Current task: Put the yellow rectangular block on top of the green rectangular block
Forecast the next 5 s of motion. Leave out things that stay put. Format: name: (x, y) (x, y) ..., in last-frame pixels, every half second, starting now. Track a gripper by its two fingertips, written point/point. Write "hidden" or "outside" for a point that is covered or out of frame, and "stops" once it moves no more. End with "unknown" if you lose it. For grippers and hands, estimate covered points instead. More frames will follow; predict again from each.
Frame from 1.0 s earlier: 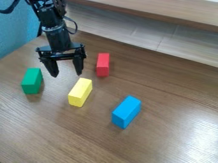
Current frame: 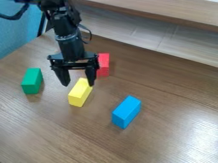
yellow rectangular block: (80, 92) (80, 92) (80, 92) (79, 90) (69, 79) (48, 64) (32, 61) (31, 67) (30, 69) (27, 71) (28, 72)
black robot gripper: (66, 86)/(91, 86) (67, 91)/(92, 92) (69, 95)/(93, 98) (71, 97)/(89, 99) (61, 88)/(80, 88) (40, 73)/(60, 71) (24, 70)/(43, 68) (23, 77)/(42, 75) (21, 79)/(41, 77) (17, 81)/(37, 79) (16, 84)/(42, 81)

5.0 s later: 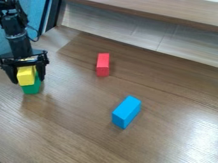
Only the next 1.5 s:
black robot gripper: (16, 84)/(42, 81) (20, 70)/(47, 68) (35, 59)/(62, 58) (62, 64)/(87, 66)

